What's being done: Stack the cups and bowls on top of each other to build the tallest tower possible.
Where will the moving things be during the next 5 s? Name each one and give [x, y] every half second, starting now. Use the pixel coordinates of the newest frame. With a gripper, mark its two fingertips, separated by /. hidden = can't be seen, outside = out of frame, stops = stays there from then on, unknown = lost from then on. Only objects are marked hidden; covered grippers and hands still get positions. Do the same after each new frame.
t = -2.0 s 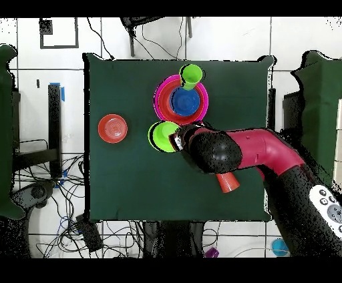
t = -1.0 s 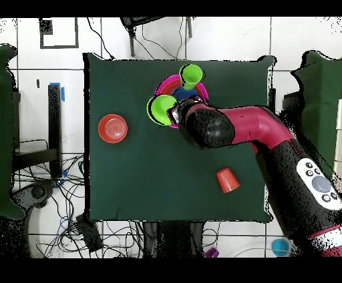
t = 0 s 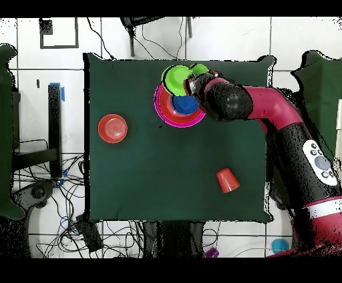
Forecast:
green bowl: [178, 81] [175, 81] [172, 81] [169, 88] [169, 97] [171, 101] [171, 102] [172, 101] [176, 100] stops
green cup: [197, 75] [199, 78] [199, 80] [199, 80] [200, 81] [200, 81] [199, 80] [199, 80] [199, 80] stops
gripper: [192, 74]/[192, 74] [188, 74]/[188, 74] [186, 76]/[186, 76] [182, 82]/[182, 82] [182, 92]/[182, 92] [183, 96]/[183, 96] [182, 97]/[182, 97] [180, 98]/[184, 96] [177, 99]/[187, 95] [180, 102]/[190, 98] [180, 104]/[190, 100]

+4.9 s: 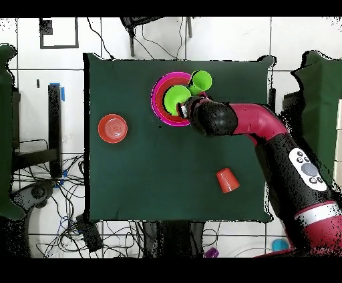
green cup: [200, 82] [200, 82] [200, 82] [200, 82] [201, 82] [201, 81] [201, 84] [202, 91] stops
gripper: [180, 103]/[190, 99] [178, 106]/[188, 102] [177, 107]/[187, 103] [178, 108]/[188, 103] [179, 109]/[189, 104] [183, 112]/[194, 108] [188, 110]/[200, 105] [188, 109]/[201, 105] [190, 107]/[204, 102] [190, 108]/[204, 103] [190, 117]/[203, 112]

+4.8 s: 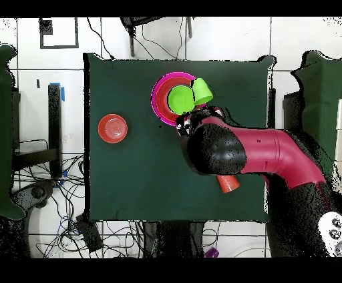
gripper: [190, 112]/[203, 108] [190, 120]/[203, 116] [191, 122]/[204, 117] [199, 125]/[211, 121] [210, 125]/[221, 121] [213, 115]/[224, 113] [217, 106]/[228, 104] [221, 102]/[232, 100] [222, 105]/[234, 102] [221, 106]/[232, 104] [216, 106]/[227, 104]

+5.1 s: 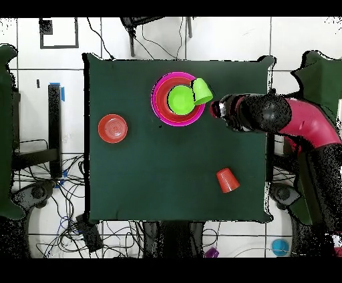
gripper: [212, 104]/[223, 101] [213, 100]/[223, 98] [219, 87]/[230, 85] [220, 64]/[233, 62] [224, 60]/[236, 57] [244, 85]/[258, 82] [242, 109]/[256, 106] [227, 123]/[240, 120] [220, 130]/[231, 127] [213, 142]/[224, 139] [207, 148]/[217, 145]

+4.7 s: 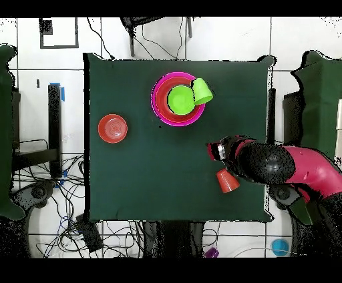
gripper: [212, 143]/[223, 140] [206, 149]/[217, 145] [201, 153]/[211, 150] [202, 155]/[212, 152] [208, 152]/[218, 149] [219, 140]/[229, 138] [224, 135]/[234, 133] [215, 129]/[225, 126] [213, 122]/[224, 119] [216, 117]/[226, 114] [214, 108]/[225, 105]

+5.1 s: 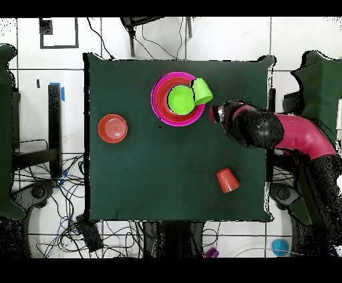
gripper: [215, 105]/[226, 103] [218, 121]/[230, 118] [217, 135]/[230, 132] [217, 141]/[230, 139] [214, 148]/[226, 145] [201, 154]/[212, 151] [196, 160]/[206, 158] [194, 161]/[204, 159] [199, 156]/[209, 154] [208, 151]/[218, 148] [214, 145]/[224, 143]

